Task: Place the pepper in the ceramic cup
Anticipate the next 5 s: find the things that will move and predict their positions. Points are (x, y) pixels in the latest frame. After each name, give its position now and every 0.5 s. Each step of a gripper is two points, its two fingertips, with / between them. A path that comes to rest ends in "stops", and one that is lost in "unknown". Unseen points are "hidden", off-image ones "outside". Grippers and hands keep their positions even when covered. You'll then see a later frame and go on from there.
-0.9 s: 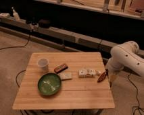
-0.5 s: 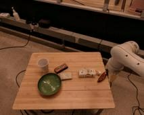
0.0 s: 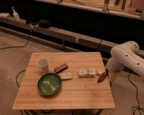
robot's right gripper: (110, 82)/(107, 68) (110, 82)/(107, 68) (110, 82)/(107, 68) (111, 81)/(107, 68) (112, 81)/(108, 68) (111, 81)/(106, 69) (108, 80)/(104, 69) (108, 80)/(104, 69) (108, 80)/(104, 69) (105, 81)/(100, 71) (105, 83)/(100, 72)

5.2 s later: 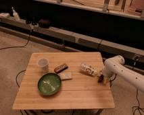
dark red pepper: (102, 78) (98, 77) (94, 76) (89, 65) (81, 54) (68, 51) (52, 55) (43, 60) (42, 58) (41, 60) (41, 62)
white labelled bottle: (90, 70) (88, 70) (87, 69) stops
robot's right gripper: (105, 84)/(100, 73) (102, 82)/(100, 76) (96, 78)/(95, 77) (89, 68)/(89, 67) (80, 57)/(80, 56) (69, 53)/(68, 52) (54, 57)/(53, 56) (45, 61)/(44, 60) (46, 61)/(42, 57) (48, 64)/(36, 55) (48, 64)/(36, 54)

